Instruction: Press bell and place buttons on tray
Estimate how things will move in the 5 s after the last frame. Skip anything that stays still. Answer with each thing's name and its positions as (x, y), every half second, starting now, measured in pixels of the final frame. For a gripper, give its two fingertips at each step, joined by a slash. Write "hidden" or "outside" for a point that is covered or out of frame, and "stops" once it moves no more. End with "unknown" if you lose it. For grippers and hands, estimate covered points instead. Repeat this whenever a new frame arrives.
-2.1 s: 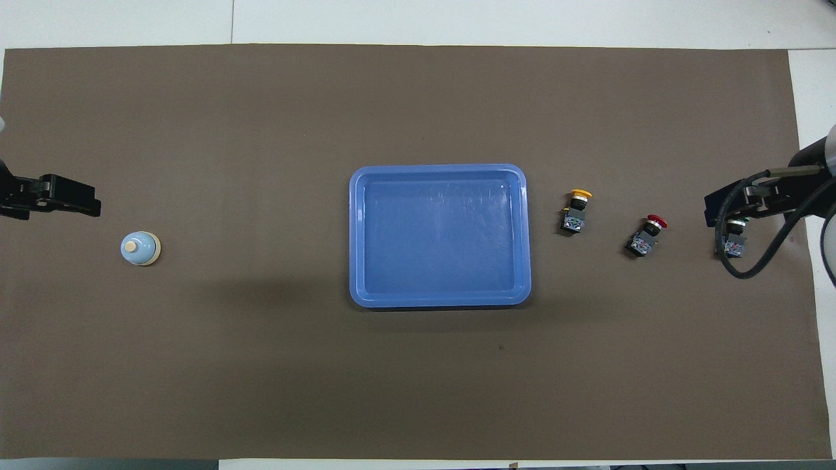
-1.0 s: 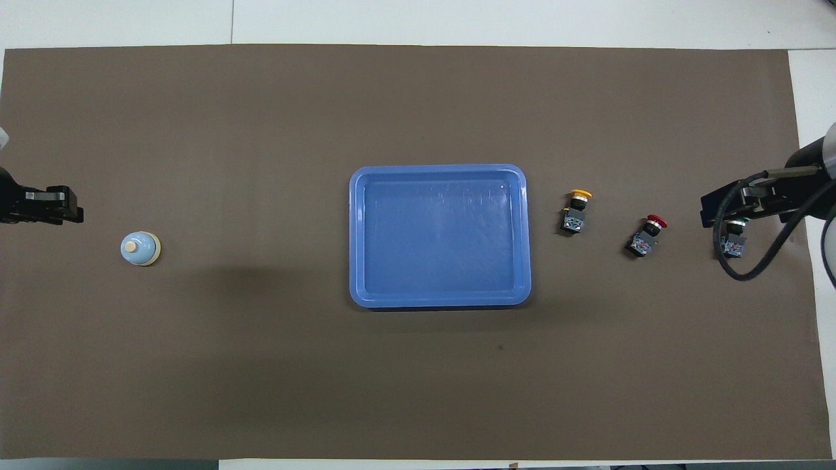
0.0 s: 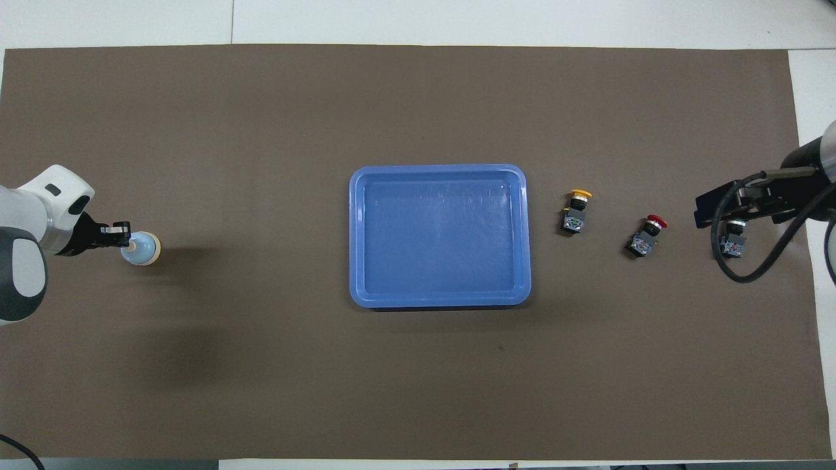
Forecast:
left gripper: (128, 239)/(128, 245) (131, 232)/(131, 239) (117, 218)/(116, 228) (92, 230)/(91, 241) (89, 240)/(88, 250) (89, 232)/(88, 242) (96, 228)/(95, 239) stops
right gripper: (695, 213)/(696, 225) (695, 213)/(696, 225) (695, 213)/(696, 225) (695, 213)/(696, 225) (695, 213)/(696, 225) (695, 213)/(696, 225) (687, 214)/(688, 225) (645, 217)/(646, 228) (586, 217)/(588, 229) (561, 212)/(573, 222) (564, 208)/(585, 213)

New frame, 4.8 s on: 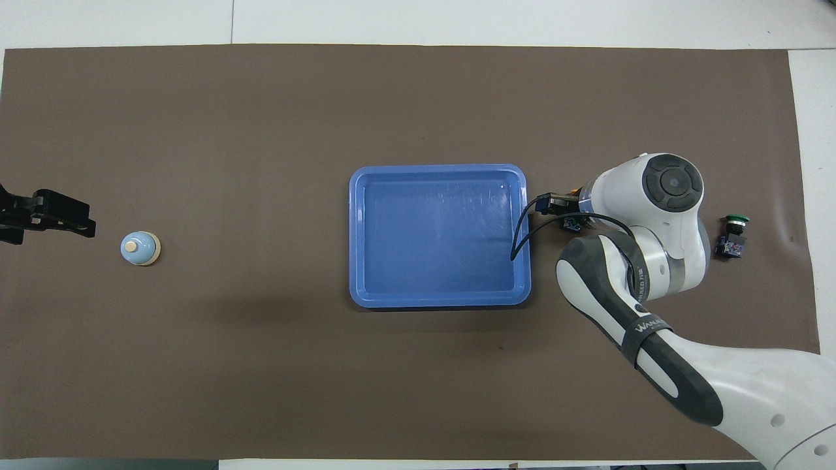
yellow push button: (575, 211) (574, 209) (566, 195) (518, 202) (494, 228) (490, 237) stops
right gripper: (563, 209)/(587, 214) (565, 208)/(582, 212) (558, 194)/(574, 198) (510, 200)/(525, 204) (486, 226)/(502, 230) (480, 233)/(502, 240) (481, 205)/(503, 213) (573, 198)/(594, 209) (613, 209)/(634, 222) (625, 217)/(647, 232) (633, 223)/(653, 236)

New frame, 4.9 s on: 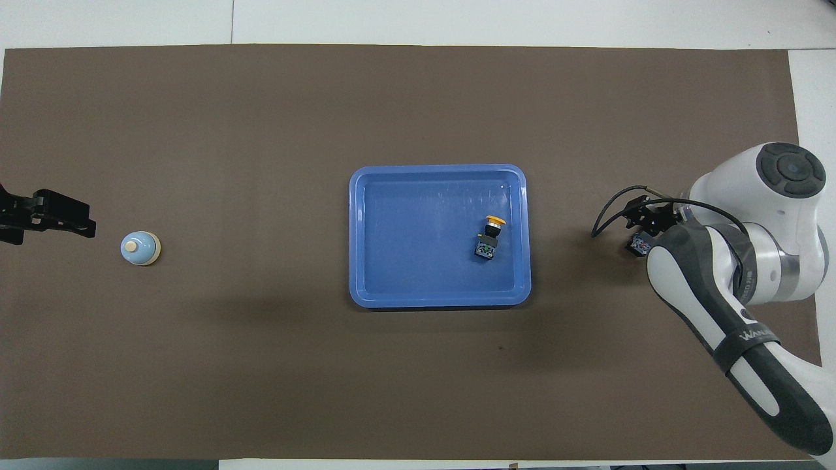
red push button: (647, 236) (647, 236) (645, 230) (602, 214) (502, 205) (432, 218) (430, 225) stops
right gripper: (631, 221)/(653, 235) (639, 230)/(654, 240) (638, 225)/(653, 234) (594, 210)/(610, 217) (493, 202)/(510, 205) (423, 216)/(440, 218) (421, 224)/(439, 225) (441, 214)/(463, 215) (528, 179)/(550, 185) (669, 177)/(688, 187) (700, 209)/(722, 217)

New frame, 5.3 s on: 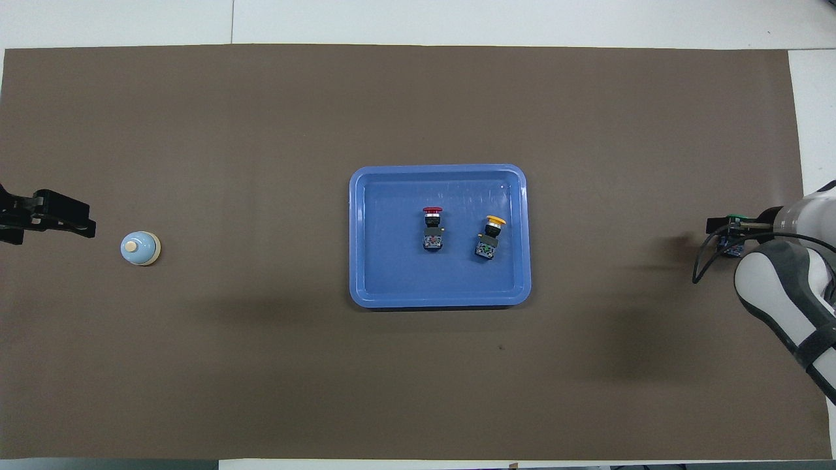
green push button: (733, 236) (733, 236) (706, 215) (656, 179) hidden hidden hidden hidden (380, 227) stops
right gripper: (718, 227)/(742, 235) (722, 235)/(744, 240) (698, 215)/(715, 219) (614, 181)/(631, 186) (411, 195)/(428, 199) (369, 210)/(384, 215) (372, 223)/(387, 228) (370, 218)/(393, 225) (406, 195)/(428, 201) (506, 178)/(522, 185) (621, 187)/(625, 200)

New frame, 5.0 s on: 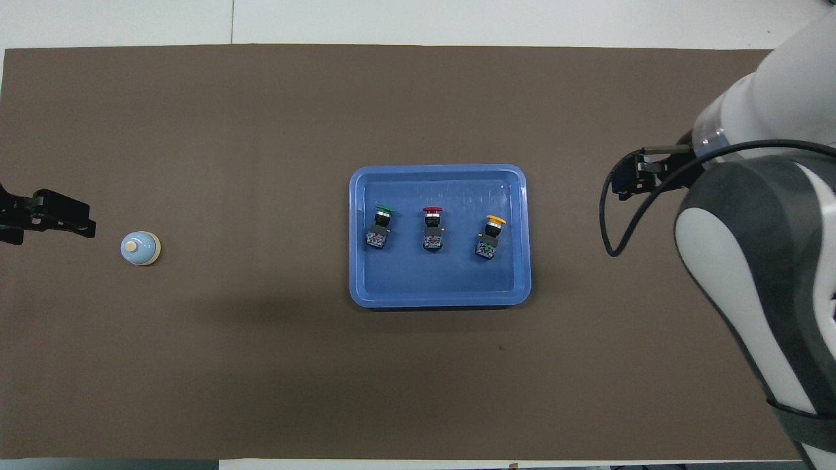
left gripper: (95, 223)/(94, 235) (83, 227)/(82, 238) (81, 232)/(80, 241) (120, 245)/(119, 253) (133, 246)/(132, 254) (125, 238)/(125, 246) (95, 215)/(94, 224) (69, 227)/(68, 239) stops
right gripper: (618, 185)/(622, 198) (680, 213)/(682, 226) (699, 209)/(700, 221) stops

